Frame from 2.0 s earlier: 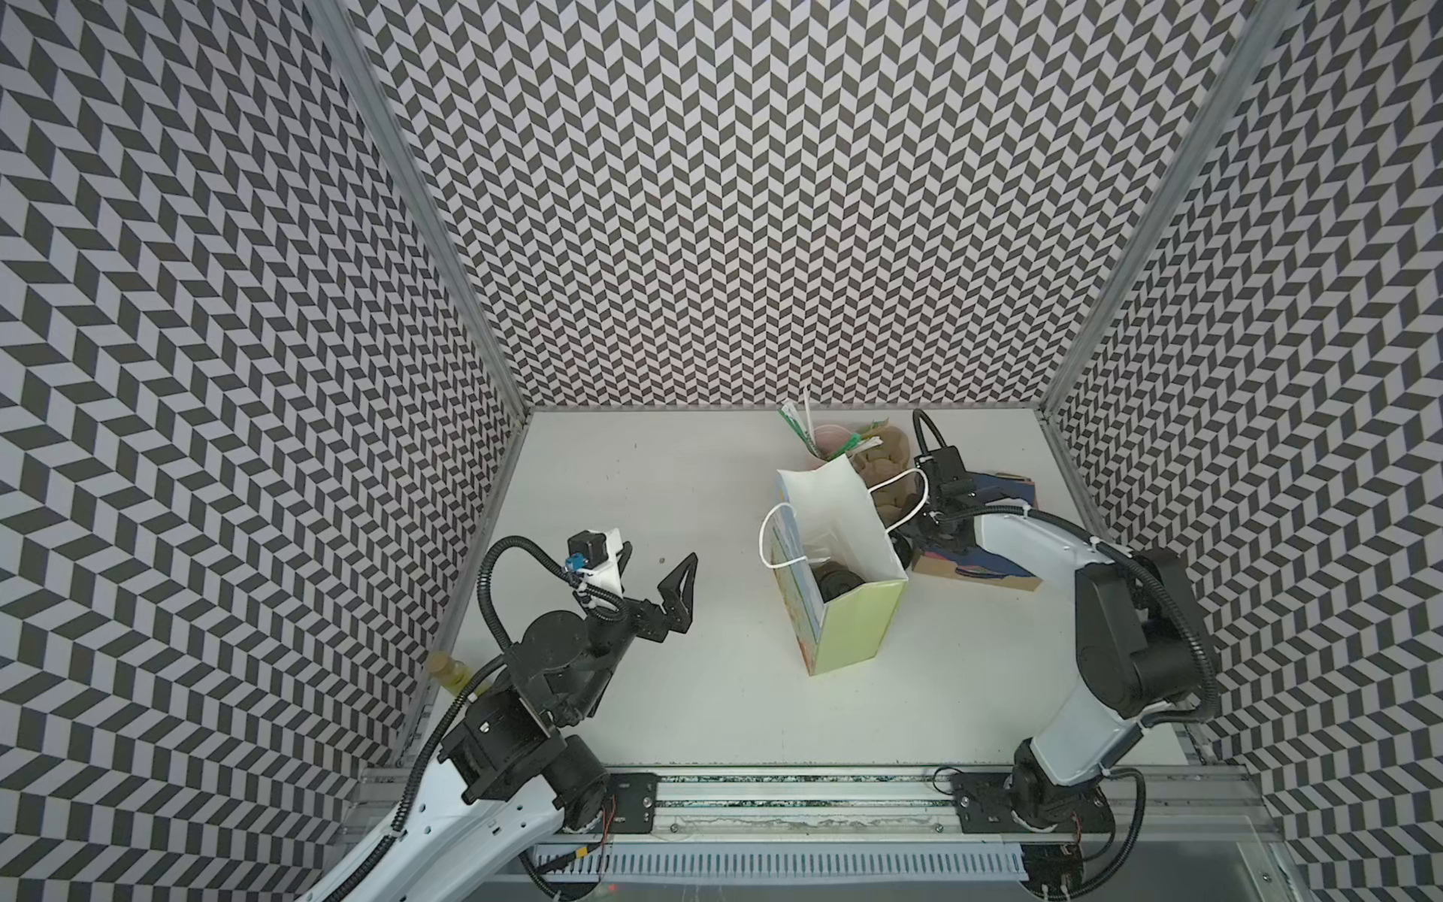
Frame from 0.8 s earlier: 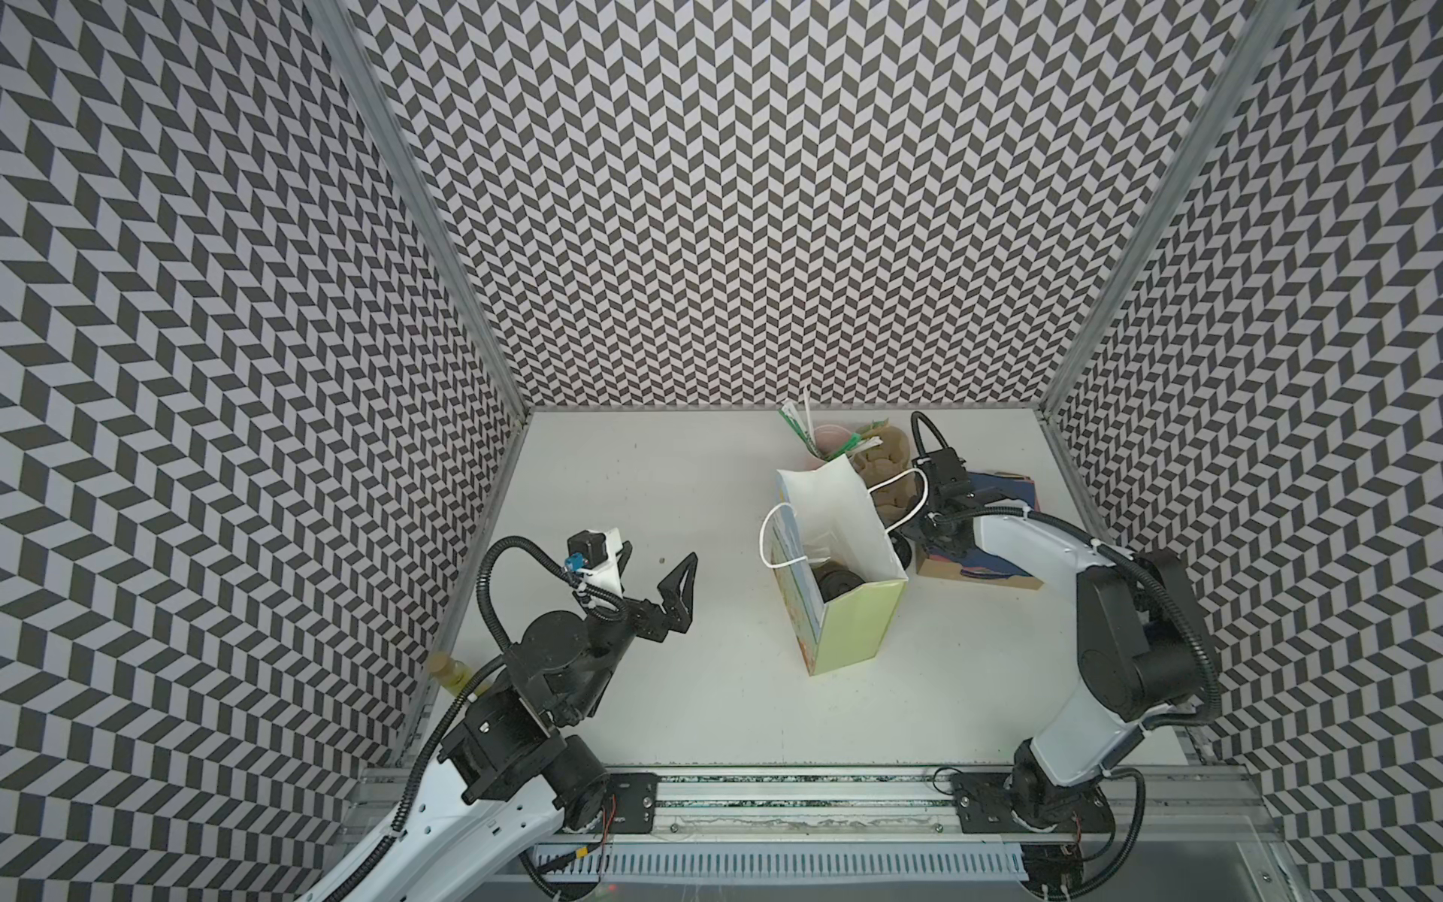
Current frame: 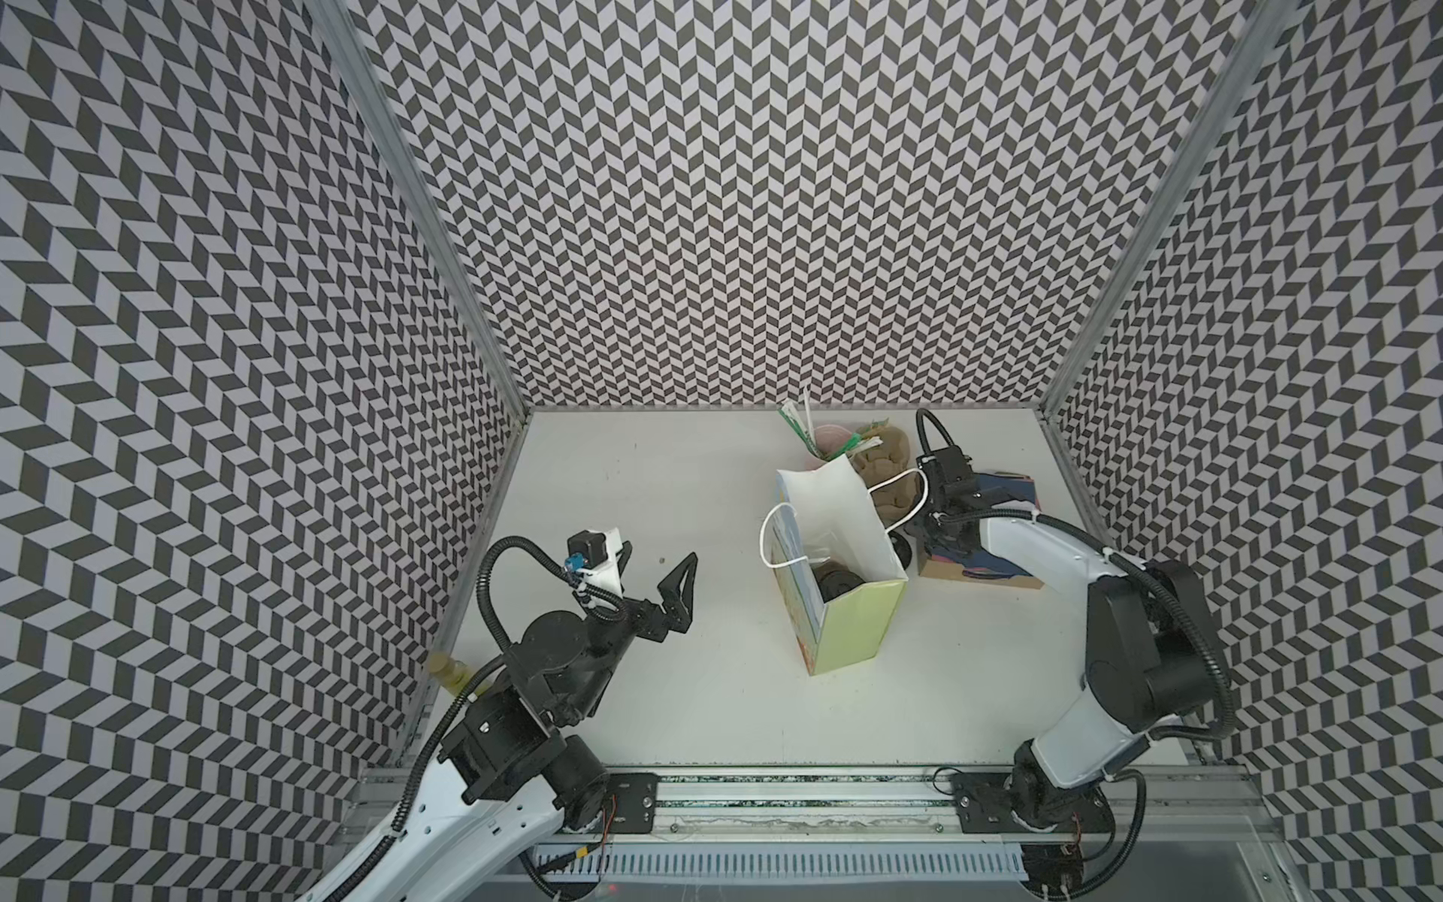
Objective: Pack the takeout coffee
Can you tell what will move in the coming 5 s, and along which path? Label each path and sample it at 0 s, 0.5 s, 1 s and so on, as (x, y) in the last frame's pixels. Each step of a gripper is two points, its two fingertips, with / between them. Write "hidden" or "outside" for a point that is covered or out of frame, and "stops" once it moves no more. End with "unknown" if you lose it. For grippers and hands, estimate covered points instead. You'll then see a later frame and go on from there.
dark blue napkin: (985, 523) (985, 523) (998, 521) (1006, 512) (1000, 492) (993, 471) (963, 461) (919, 478) (873, 504) (858, 524) (843, 524)
right gripper: (931, 539)/(929, 532) (936, 534)/(933, 528) (954, 516)/(953, 509) (976, 489)/(977, 482) (1000, 443)/(1002, 436) (1023, 397)/(1028, 390) (1003, 398)/(1007, 392) (948, 433)/(952, 427) (889, 461)/(893, 455) (853, 467)/(857, 460) (837, 469)/(841, 462)

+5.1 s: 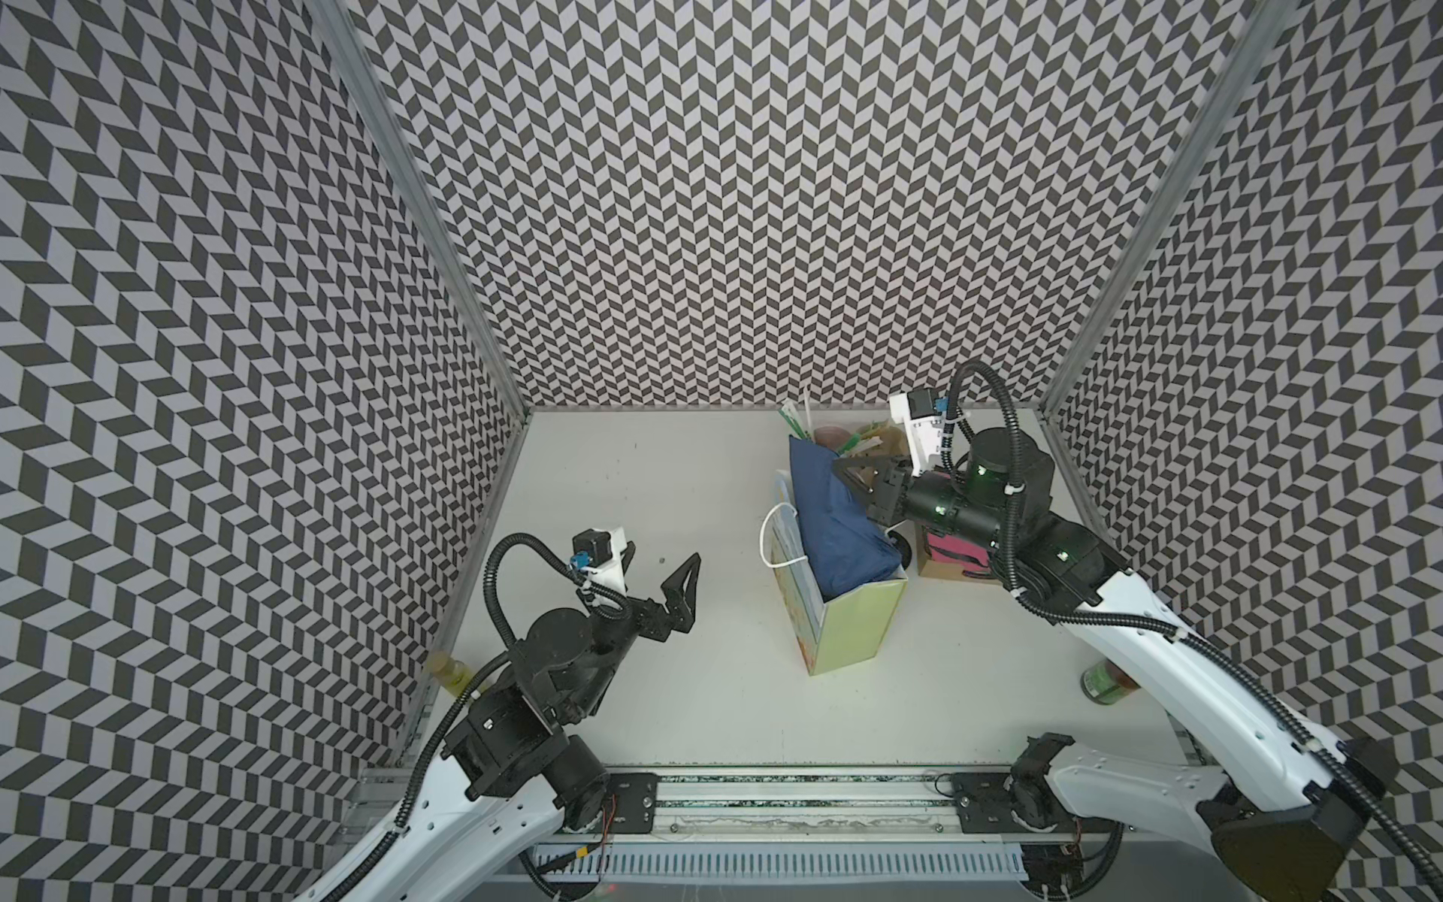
right gripper: (834, 469)/(839, 462) (827, 492)/(832, 485) (834, 510)/(839, 502) (841, 526)/(845, 517) (834, 505)/(841, 496) (820, 513)/(828, 498) (823, 522)/(830, 502) (815, 513)/(822, 490) (804, 522)/(813, 499) (852, 498)/(849, 459) (919, 507)/(929, 458)

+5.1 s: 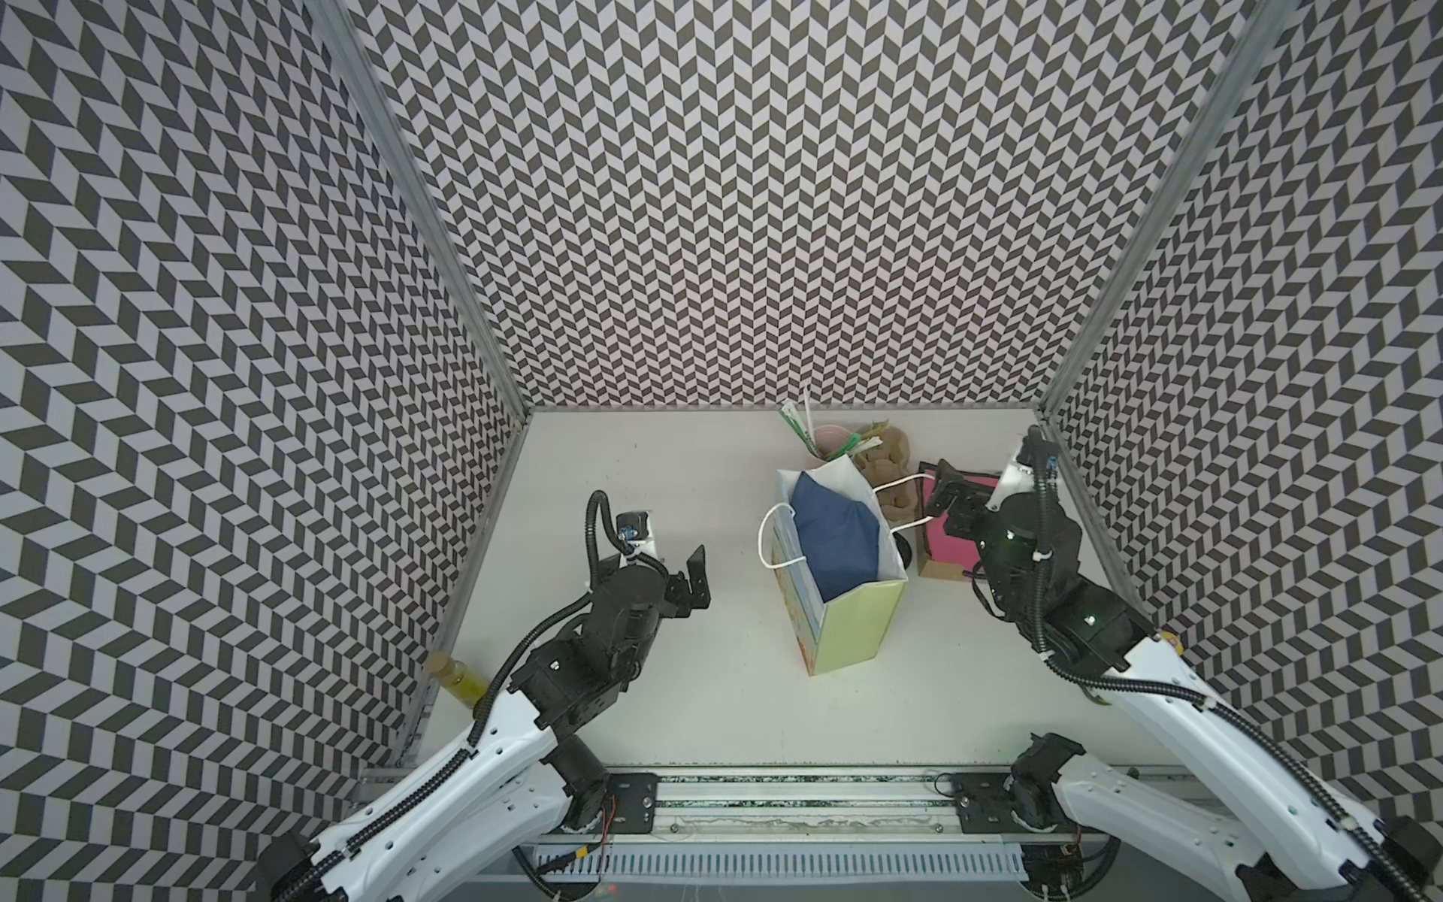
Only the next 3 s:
left gripper: (643, 539)/(701, 543) (597, 517)/(650, 517) (566, 520)/(618, 517) (567, 516)/(622, 514) (573, 523)/(629, 523) (573, 517)/(629, 516) (573, 512)/(629, 510)
right gripper: (929, 512)/(942, 462) (992, 492)/(1051, 510) (975, 508)/(1031, 514) stops

